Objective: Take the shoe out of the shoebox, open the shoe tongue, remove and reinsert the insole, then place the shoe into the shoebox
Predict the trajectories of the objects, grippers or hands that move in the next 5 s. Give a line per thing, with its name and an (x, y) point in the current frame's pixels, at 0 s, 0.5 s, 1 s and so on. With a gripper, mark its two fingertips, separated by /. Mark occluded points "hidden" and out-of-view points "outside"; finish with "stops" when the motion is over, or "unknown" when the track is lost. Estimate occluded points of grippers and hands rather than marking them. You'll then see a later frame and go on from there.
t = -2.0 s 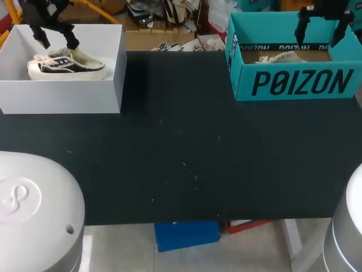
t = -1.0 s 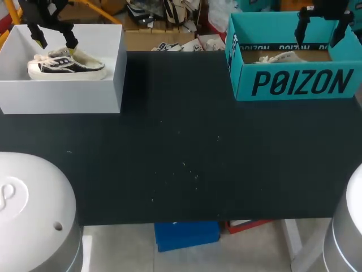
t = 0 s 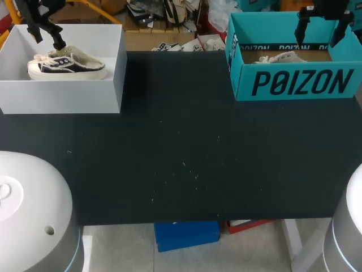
black and white canvas shoe: (67, 66) (67, 66) (67, 66) (67, 66) (67, 66) (67, 66) (67, 66) (67, 66) (67, 66) (66, 62) (63, 47)
robot's left gripper: (41, 42)/(61, 53) (45, 35)/(52, 52) (52, 43)/(49, 52) (56, 55)/(52, 63) (64, 60)/(61, 67) (65, 51)/(62, 59) (69, 55)/(66, 62) (68, 63)/(66, 69) (72, 69)/(70, 75) (71, 67)/(71, 68) (67, 48)/(67, 49)

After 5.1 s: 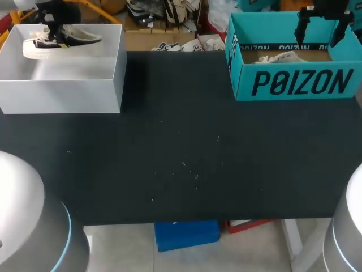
black and white canvas shoe: (63, 43) (68, 35) (95, 45) (125, 74) (153, 103) (162, 122) (166, 139) (168, 146) stops
robot's left gripper: (67, 46)/(67, 46) (74, 37)/(74, 37) (104, 46)/(104, 47) (135, 75)/(135, 76) (163, 106)/(163, 107) (174, 138)/(174, 138) (178, 153)/(178, 154) (176, 123)/(177, 142) (146, 102)/(149, 122) (128, 106)/(130, 126) (124, 104)/(124, 125)

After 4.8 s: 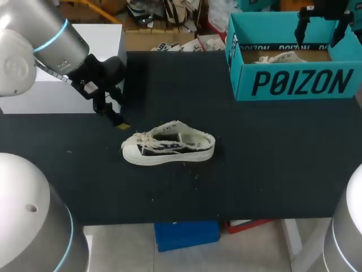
robot's left gripper: (126, 107)/(128, 127) (122, 111)/(119, 134) (125, 115)/(116, 138) stops
robot's right gripper: (300, 47)/(329, 46) (300, 47)/(329, 46) (300, 47)/(329, 46) (300, 47)/(329, 46) (282, 52)/(309, 47) (283, 64)/(301, 49) (275, 78)/(279, 57) (262, 92)/(255, 69) (251, 107)/(245, 82) (233, 113)/(229, 89) (226, 122)/(224, 97)

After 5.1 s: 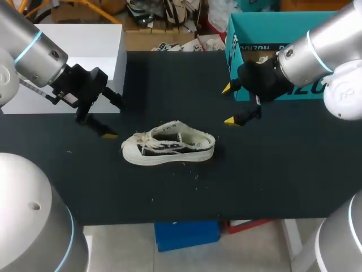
robot's left gripper: (126, 113)/(117, 136) (126, 113)/(117, 136) (126, 113)/(117, 136) (126, 113)/(117, 136) (126, 113)/(117, 136) (126, 113)/(117, 136) (126, 113)/(117, 136) (128, 114)/(124, 136) (131, 117)/(133, 138) (145, 114)/(156, 130) (145, 119)/(165, 123)
robot's right gripper: (225, 122)/(223, 97) (215, 135)/(215, 111) (206, 144)/(207, 121) (201, 150)/(202, 128) (199, 155)/(200, 133) (197, 158)/(198, 137) stops

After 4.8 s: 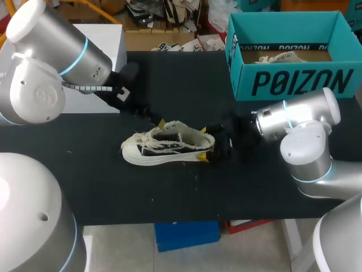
robot's left gripper: (147, 117)/(164, 126) (144, 119)/(168, 115) (147, 113)/(175, 108) (154, 117)/(183, 117) (164, 125)/(194, 127) (161, 131)/(189, 136) (159, 132)/(186, 141) (154, 134)/(180, 143) (159, 138)/(174, 143) (167, 138)/(167, 139) (169, 124)/(170, 124)

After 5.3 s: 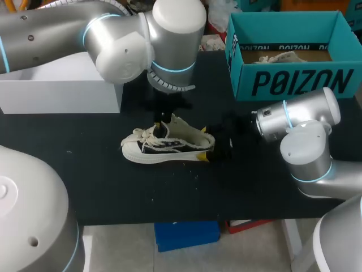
robot's left gripper: (161, 125)/(161, 125) (151, 126)/(152, 126) (143, 133)/(143, 133) (138, 138)/(140, 137) (137, 123)/(157, 123) (157, 108)/(168, 113) (173, 112)/(173, 112) (179, 116)/(179, 116) (179, 120)/(179, 120) (178, 123)/(178, 123) (176, 132)/(176, 132)

